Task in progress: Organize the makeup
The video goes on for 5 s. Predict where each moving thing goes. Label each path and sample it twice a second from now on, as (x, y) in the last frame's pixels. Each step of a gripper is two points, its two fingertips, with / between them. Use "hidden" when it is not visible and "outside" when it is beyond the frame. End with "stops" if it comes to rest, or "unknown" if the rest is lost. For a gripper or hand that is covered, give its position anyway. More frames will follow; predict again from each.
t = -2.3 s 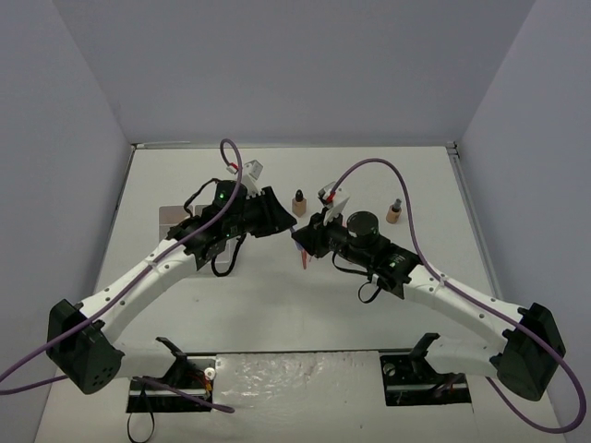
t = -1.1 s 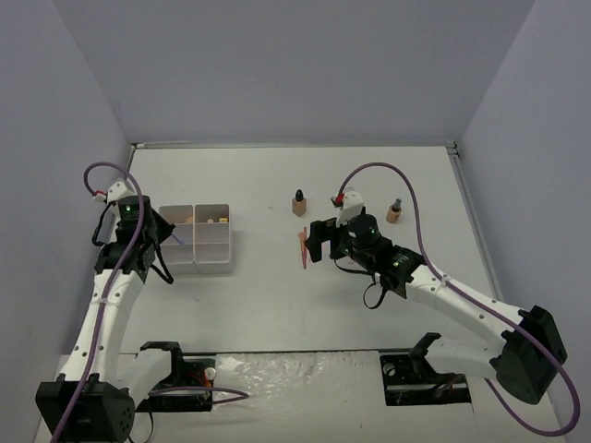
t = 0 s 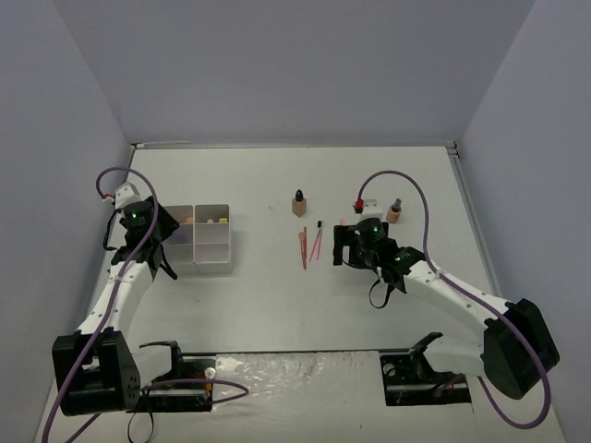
slim pink makeup tube: hidden hidden hidden hidden (305, 229) (300, 228) (272, 226) (195, 223) (176, 234) (176, 232) (173, 238)
robot's left gripper: (158, 225)/(168, 218) (144, 220)/(170, 202) (183, 228)/(212, 215) (233, 222)/(262, 215) (279, 216)/(304, 210) (301, 215)/(301, 215) (272, 208)/(272, 208) (175, 213)/(175, 213) (166, 215)/(166, 215) (165, 209)/(165, 209) (157, 223)/(173, 214)
robot's right gripper: (335, 252)/(362, 250) (344, 262)/(362, 262) (355, 253)/(360, 254) (343, 249)/(345, 249) (306, 240)/(307, 239) (304, 239)/(305, 238) (297, 243)/(325, 228) (311, 242)/(340, 230) (319, 239)/(349, 229) (320, 241)/(350, 232) (322, 242)/(352, 235)

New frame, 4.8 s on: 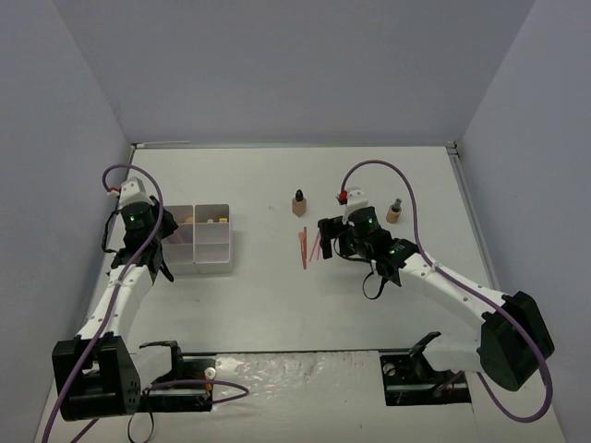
thick pink lipstick tube: hidden hidden hidden hidden hidden hidden hidden (291, 225) (284, 225) (198, 216) (174, 227)
robot's left gripper: (164, 216)/(168, 215) (148, 224)/(176, 208) (159, 227)/(189, 215) (169, 231)/(198, 220) (177, 231)/(207, 222) (218, 223)/(247, 216) (266, 218)/(291, 210) (285, 217)/(294, 213) (289, 214)/(289, 214) (184, 206)/(185, 205) (162, 219)/(163, 218)
robot's right gripper: (321, 242)/(351, 234) (328, 241)/(355, 236) (343, 236)/(358, 236) (344, 240)/(356, 239) (347, 230)/(348, 230) (331, 231)/(333, 230) (298, 230)/(300, 229) (290, 231)/(292, 229) (283, 233)/(297, 224) (303, 236)/(331, 225) (324, 241)/(353, 234)

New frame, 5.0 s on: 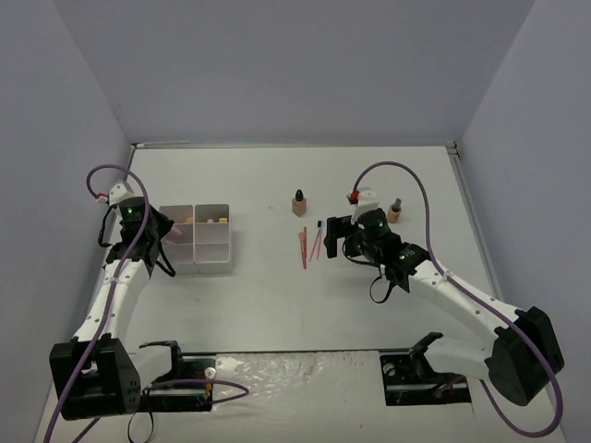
thick pink lipstick tube: (173, 228) (185, 239) (186, 242) hidden hidden hidden hidden hidden hidden hidden hidden
slim pink eyeshadow brush: hidden hidden hidden hidden hidden (302, 231) (295, 230) (294, 229) hidden hidden (211, 240)
robot's left gripper: (162, 219)/(163, 218) (155, 228)/(172, 212) (149, 225)/(177, 207) (189, 233)/(219, 223) (227, 226)/(257, 219) (269, 220)/(295, 212) (297, 221)/(302, 219) (296, 219)/(296, 219) (212, 201)/(212, 201) (208, 207)/(208, 207) (196, 214)/(220, 212)
robot's right gripper: (325, 241)/(354, 235) (330, 246)/(358, 242) (336, 247)/(350, 246) (333, 241)/(339, 241) (342, 247)/(342, 247) (302, 234)/(302, 234) (294, 232)/(294, 232) (287, 235)/(305, 225) (301, 238)/(328, 229) (308, 243)/(334, 235) (315, 247)/(335, 243)

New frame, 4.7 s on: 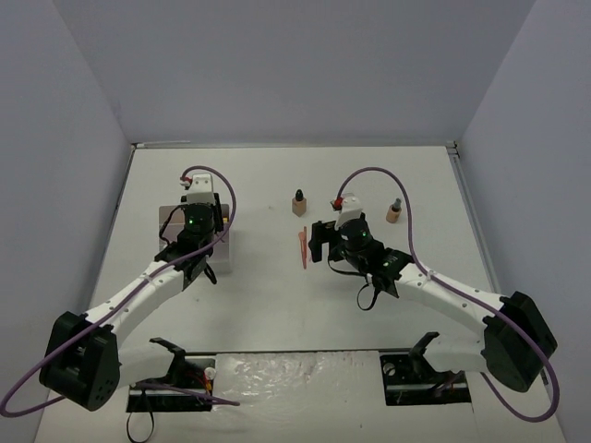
pink eyebrow comb brush with black bristles: hidden (319, 240) hidden hidden (316, 220) (299, 222) (297, 221) (288, 220) (263, 220) hidden hidden
robot's left gripper: (205, 208)/(213, 207) (187, 216)/(220, 212) (189, 218)/(222, 212) (223, 218)/(253, 213) (267, 216)/(295, 212) (275, 213)/(300, 206) (293, 214)/(300, 211) (297, 211)/(297, 211) (241, 207)/(241, 207) (205, 201)/(205, 201) (204, 211)/(211, 210)
robot's right gripper: (311, 244)/(337, 237) (316, 252)/(332, 249) (323, 249)/(330, 248) (347, 250)/(347, 250) (317, 236)/(317, 236) (306, 238)/(306, 238) (303, 235)/(303, 235) (296, 238)/(303, 234) (298, 244)/(327, 233) (301, 248)/(330, 238) (305, 250)/(334, 242)

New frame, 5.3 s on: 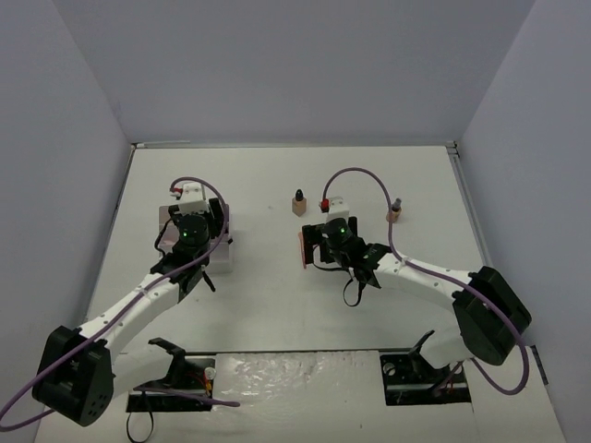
thin pink liner brush: (314, 246) hidden hidden (328, 230) (323, 229) (312, 227) (303, 226) hidden hidden hidden hidden
robot's left gripper: (196, 213)/(215, 210) (174, 215)/(208, 206) (182, 229)/(216, 221) (215, 226)/(244, 218) (268, 214)/(292, 206) (295, 215)/(308, 210) (305, 214)/(306, 214) (241, 201)/(241, 201) (211, 201)/(211, 201) (213, 210)/(214, 209) (205, 213)/(221, 212)
robot's right gripper: (306, 249)/(334, 243) (305, 245)/(323, 242) (314, 247)/(322, 247) (342, 251)/(342, 251) (316, 228)/(316, 228) (303, 228)/(303, 228) (301, 229)/(305, 227) (300, 235)/(329, 225) (303, 241)/(331, 231) (303, 245)/(332, 235) (307, 251)/(334, 245)

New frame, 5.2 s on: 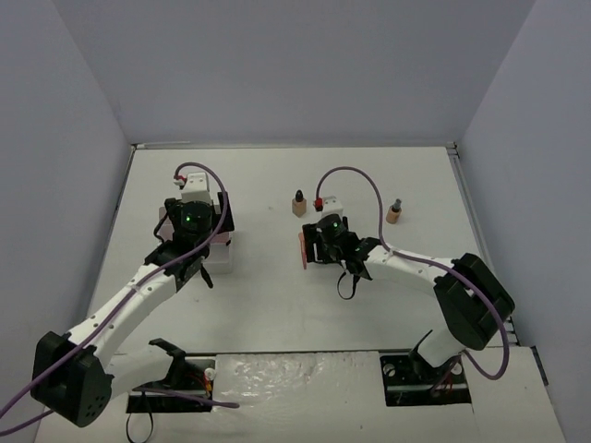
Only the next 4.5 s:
slim rose-gold makeup brush: hidden hidden hidden hidden hidden hidden hidden (303, 228) (296, 228) (290, 226)
robot's left gripper: (192, 213)/(223, 209) (191, 220)/(224, 214) (198, 225)/(230, 220) (199, 226)/(232, 220) (200, 226)/(233, 220) (200, 225)/(233, 219) (222, 223)/(252, 217) (277, 219)/(299, 214) (294, 216)/(302, 213) (295, 219)/(295, 219)
robot's right gripper: (309, 249)/(328, 244) (308, 247)/(316, 245) (307, 244)/(314, 243) (307, 241)/(315, 240) (304, 230)/(313, 229) (306, 240)/(312, 239) (320, 249)/(320, 249) (299, 225)/(299, 225) (293, 227)/(293, 227) (286, 230)/(301, 222)

